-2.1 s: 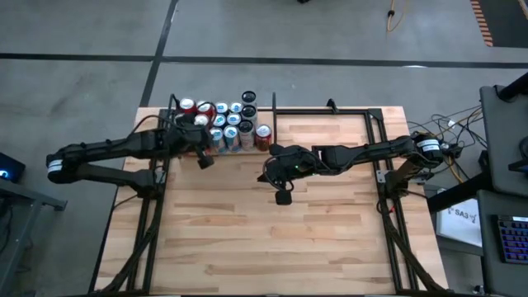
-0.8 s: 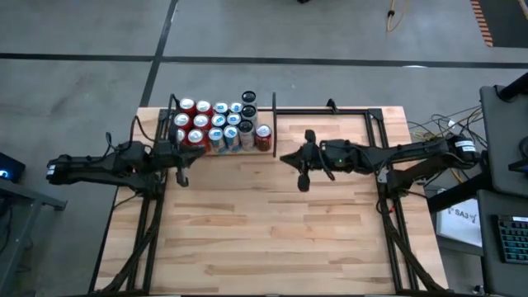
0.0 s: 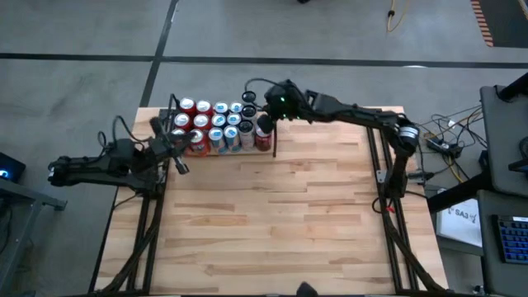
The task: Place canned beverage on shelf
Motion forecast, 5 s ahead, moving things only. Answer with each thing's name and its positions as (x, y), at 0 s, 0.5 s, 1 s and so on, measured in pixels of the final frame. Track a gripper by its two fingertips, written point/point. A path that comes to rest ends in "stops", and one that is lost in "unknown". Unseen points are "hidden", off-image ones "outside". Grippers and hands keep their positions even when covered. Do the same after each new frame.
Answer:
robot's right gripper: (263, 108)/(263, 108) (259, 103)/(259, 103) (257, 111)/(257, 111) (254, 113)/(254, 113) (259, 93)/(259, 93) (256, 97)/(256, 97) (254, 95)/(254, 95) (246, 83)/(246, 83) (245, 94)/(245, 94) (246, 98)/(246, 98) (248, 89)/(248, 89)

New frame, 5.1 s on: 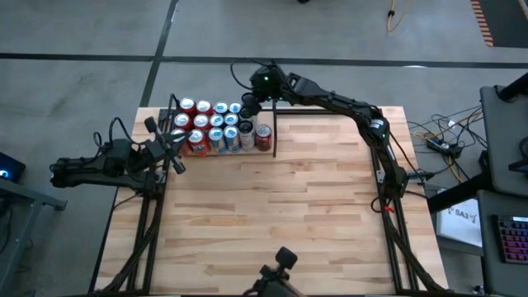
robot's left gripper: (193, 132)/(193, 132) (193, 132)/(193, 132) (194, 132)/(194, 132) (194, 132)/(194, 132) (194, 132)/(194, 132) (194, 132)/(194, 132) (206, 138)/(206, 138) (196, 145)/(196, 145) (201, 150)/(201, 150) (195, 137)/(195, 137) (198, 138)/(198, 138)
robot's right gripper: (252, 89)/(252, 89) (252, 94)/(252, 94) (252, 89)/(252, 89) (244, 107)/(244, 107) (256, 134)/(256, 134) (264, 141)/(264, 141) (277, 159)/(277, 159) (289, 157)/(289, 157) (300, 155)/(300, 155) stops

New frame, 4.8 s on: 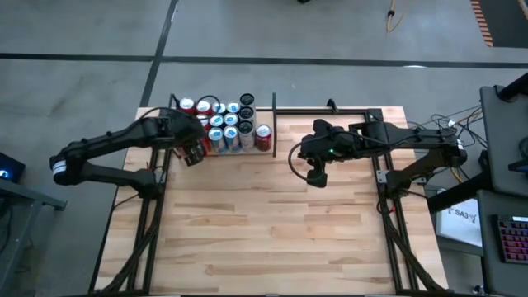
robot's left gripper: (197, 138)/(197, 138) (199, 137)/(199, 137) (200, 137)/(200, 137) (202, 138)/(202, 138) (201, 134)/(201, 134) (193, 135)/(193, 135) (198, 135)/(198, 135) (202, 136)/(202, 136) (202, 133)/(202, 133) (214, 148)/(214, 148) (211, 161)/(211, 161)
robot's right gripper: (298, 157)/(298, 157) (298, 157)/(298, 156) (298, 156)/(298, 156) (298, 156)/(298, 156) (298, 156)/(298, 156) (298, 156)/(298, 156) (297, 157)/(297, 156) (297, 158)/(297, 158) (297, 158)/(297, 158) (289, 162)/(289, 162) (301, 162)/(301, 162)

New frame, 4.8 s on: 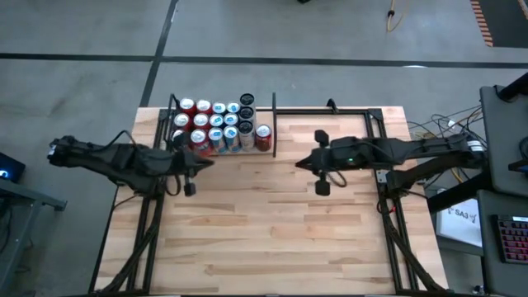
robot's left gripper: (214, 162)/(214, 162) (211, 161)/(211, 161) (207, 161)/(207, 161) (205, 162)/(205, 162) (207, 167)/(207, 167) (211, 175)/(211, 175) stops
robot's right gripper: (294, 165)/(294, 165) (310, 159)/(310, 159) (317, 161)/(317, 161) (326, 162)/(326, 162) (333, 165)/(333, 165) (330, 169)/(330, 169) stops

